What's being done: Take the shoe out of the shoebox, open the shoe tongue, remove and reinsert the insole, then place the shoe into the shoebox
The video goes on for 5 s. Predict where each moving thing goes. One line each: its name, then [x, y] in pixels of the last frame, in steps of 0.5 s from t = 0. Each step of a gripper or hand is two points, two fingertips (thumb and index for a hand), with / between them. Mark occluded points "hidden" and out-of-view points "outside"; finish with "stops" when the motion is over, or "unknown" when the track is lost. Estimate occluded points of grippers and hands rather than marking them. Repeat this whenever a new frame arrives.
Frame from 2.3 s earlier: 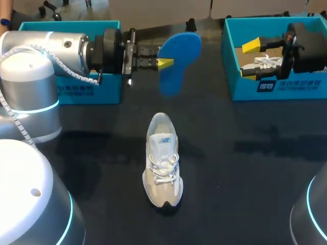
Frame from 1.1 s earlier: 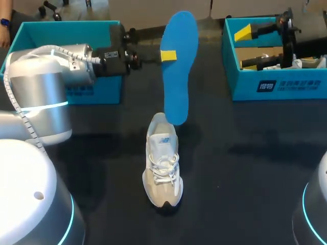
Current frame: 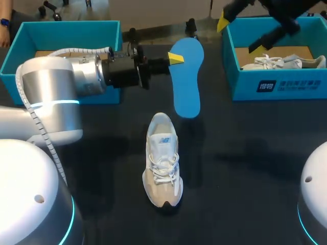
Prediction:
blue and black insole: [186, 76] [187, 77] [187, 78] [186, 78] [185, 76] [184, 74] [181, 76] [179, 75] [178, 73] [174, 66] [170, 59]
human hand: [9, 42]/[6, 48] [9, 42]/[6, 48] [9, 42]/[6, 48] [19, 32]/[14, 39] [31, 17]/[22, 24] [26, 14]/[17, 17] [27, 15]/[20, 18] [25, 16]/[18, 19] [14, 18]/[9, 26] stops
robot's left gripper: [183, 61]/[183, 59] [184, 61]/[184, 60] [184, 62]/[184, 61] [182, 62]/[182, 60] [182, 61]/[182, 59] [181, 59]/[180, 57] [178, 61]/[178, 59] [176, 59]/[176, 57] [175, 57]/[175, 56] [170, 53]/[169, 52] [166, 51]/[166, 51]
robot's right gripper: [218, 31]/[247, 50] [204, 26]/[239, 39] [186, 27]/[223, 33] [178, 28]/[216, 29] [171, 22]/[209, 23] [186, 30]/[223, 35] [203, 35]/[237, 45] [217, 41]/[246, 55] [225, 51]/[245, 69] [231, 59]/[240, 79] [234, 60]/[234, 82]

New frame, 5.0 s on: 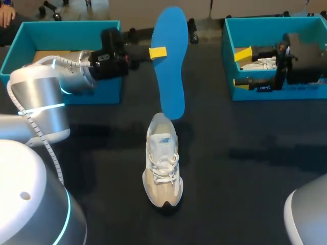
blue and black insole: [170, 59] [169, 54] [168, 49] [167, 48] [166, 50] [168, 47] [170, 44] [171, 45] [177, 47] [184, 48] [189, 48]
robot's left gripper: [166, 51]/[166, 51] [164, 51]/[164, 52] [164, 48]/[164, 49] [163, 51]/[163, 53] [162, 50]/[162, 52] [165, 49]/[165, 51] [167, 50]/[167, 51] [167, 52]/[168, 53] [172, 54]/[173, 55] [181, 54]/[181, 55] [187, 54]/[187, 55]
robot's right gripper: [234, 60]/[234, 82] [234, 61]/[233, 82] [232, 60]/[232, 81] [233, 57]/[232, 79] [233, 54]/[232, 76] [231, 49]/[230, 73] [224, 50]/[224, 73] [211, 48]/[214, 66] [201, 49]/[206, 66] [196, 49]/[200, 61] [194, 53]/[196, 61]

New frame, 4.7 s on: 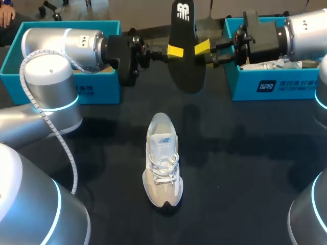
blue and black insole: [186, 48] [191, 48] [193, 47] [196, 47] [201, 45] [200, 43] [199, 41] [196, 43] [191, 45] [181, 48] [179, 49]
robot's left gripper: [183, 54]/[183, 55] [188, 53]/[188, 54] [191, 52]/[191, 53] [189, 48]/[190, 57] [172, 44]/[170, 66] [162, 44]/[157, 75] [152, 49]/[147, 80] [149, 58]/[144, 84] [148, 60]/[145, 83] [146, 62]/[144, 83] [140, 64]/[139, 84]
robot's right gripper: [195, 52]/[198, 61] [194, 54]/[196, 60] [194, 57]/[194, 58] [195, 57]/[195, 58] [201, 55]/[201, 56] [201, 53]/[201, 53] [200, 51]/[200, 52] [200, 52]/[200, 52] [192, 58]/[192, 57] [180, 63]/[180, 63] [179, 63]/[179, 63]

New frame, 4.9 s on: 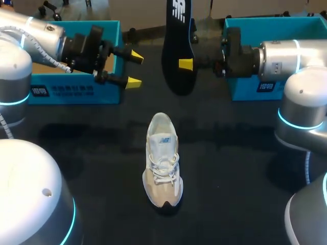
blue and black insole: [179, 48] [177, 52] [172, 61] [169, 69] [169, 82] [171, 87] [172, 90] [172, 86] [171, 90] [171, 84] [171, 89]
robot's left gripper: [141, 62]/[140, 82] [136, 74]/[136, 93] [130, 88]/[128, 108] [128, 104]/[128, 124] [128, 107]/[129, 129] stops
robot's right gripper: [179, 63]/[179, 63] [177, 68]/[178, 68] [172, 79]/[172, 79] [169, 87]/[169, 87] [169, 99]/[169, 99] [172, 99]/[172, 99] [174, 106]/[174, 106] [173, 101]/[173, 101] [172, 106]/[172, 105] [172, 100]/[172, 99] [171, 106]/[171, 106]

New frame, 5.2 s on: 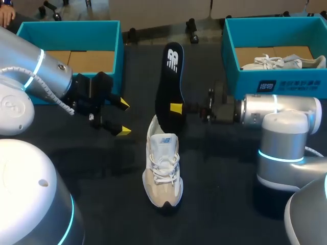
blue and black insole: [171, 91] [170, 89] [168, 86] [165, 88] [162, 91] [160, 94] [158, 96] [158, 102] [158, 108] [159, 114] [160, 115]
robot's right gripper: [171, 107]/[171, 107] [170, 105]/[170, 104] [168, 101]/[169, 101] [164, 102]/[164, 102] [161, 106]/[161, 105] [158, 107]/[158, 106] [157, 112]/[157, 111] [157, 117]/[157, 117] [159, 124]/[159, 123] [159, 130]/[159, 130] [159, 131]/[159, 130]

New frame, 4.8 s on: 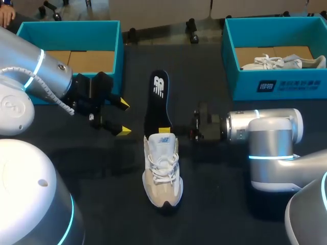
blue and black insole: [159, 116] [161, 114] [160, 114] [160, 119] [161, 124] [161, 124] [161, 130] [161, 134] [165, 133] [163, 134] [162, 134]
robot's left gripper: [127, 110]/[129, 131] [127, 110]/[129, 131] [127, 110]/[129, 131] [127, 110]/[129, 131] [127, 110]/[129, 131] [127, 110]/[129, 131] [127, 110]/[129, 131] [130, 116]/[129, 137] [133, 117]/[132, 137] stops
robot's right gripper: [159, 132]/[159, 132] [159, 130]/[160, 126] [157, 123]/[158, 120] [157, 129]/[157, 128] [156, 135]/[156, 133] [156, 126]/[156, 126] [156, 134]/[156, 134] [155, 138]/[155, 138] [158, 133]/[159, 131] [158, 127]/[158, 127] [155, 134]/[155, 134]

